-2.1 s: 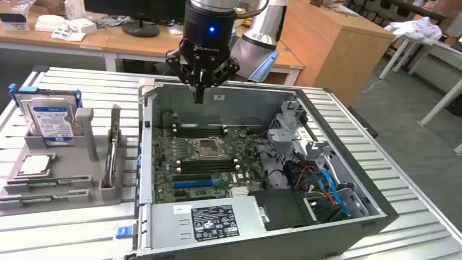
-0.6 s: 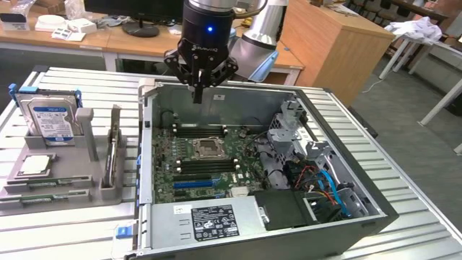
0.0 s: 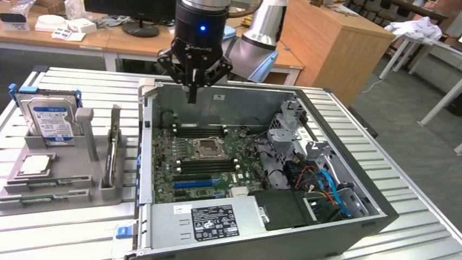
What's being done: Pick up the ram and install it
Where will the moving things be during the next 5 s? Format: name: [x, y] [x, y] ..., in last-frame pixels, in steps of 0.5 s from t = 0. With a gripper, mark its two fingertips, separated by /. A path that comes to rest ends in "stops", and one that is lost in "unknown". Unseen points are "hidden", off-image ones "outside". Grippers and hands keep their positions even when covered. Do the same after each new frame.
gripper: [192, 101]/[192, 101] [186, 100]/[186, 100] [180, 100]/[179, 100] [172, 100]/[172, 100] [166, 100]/[166, 100] [159, 100]/[159, 100] [151, 100]/[151, 100] [142, 100]/[142, 100] [132, 99]/[132, 99] [122, 99]/[122, 99] [113, 99]/[113, 99]

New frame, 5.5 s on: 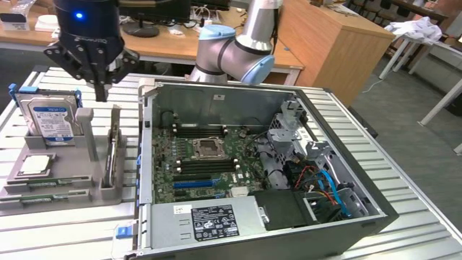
gripper: [104, 99]/[104, 99] [95, 99]/[94, 99] [86, 98]/[85, 98] [75, 98]/[75, 98] [64, 98]/[64, 98] [54, 98]/[53, 98] [43, 98]/[43, 98] [37, 98]/[37, 98] stops

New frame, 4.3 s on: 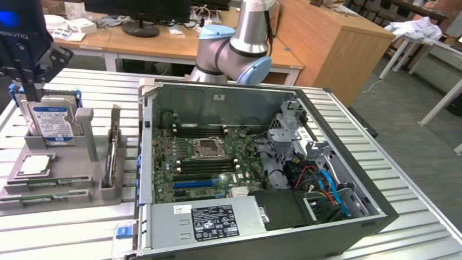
gripper: [37, 98]/[37, 98] [39, 98]/[39, 98] [39, 98]/[39, 98] [38, 99]/[38, 99] [37, 102]/[36, 102] [35, 105]/[35, 105] [34, 107]/[33, 107] stops

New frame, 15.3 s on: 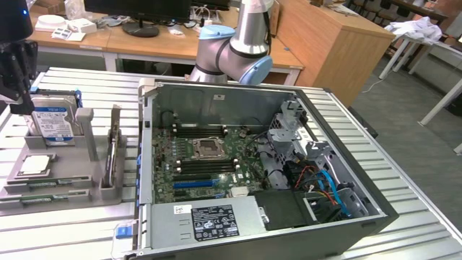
gripper: [25, 111]/[25, 112] [25, 112]/[25, 112] [25, 112]/[25, 112] [25, 112]/[25, 112] [25, 112]/[25, 112] [27, 109]/[23, 114] [29, 106]/[21, 117] [29, 108]/[22, 119] [31, 112]/[24, 123] [33, 117]/[26, 127] [34, 120]/[27, 131]

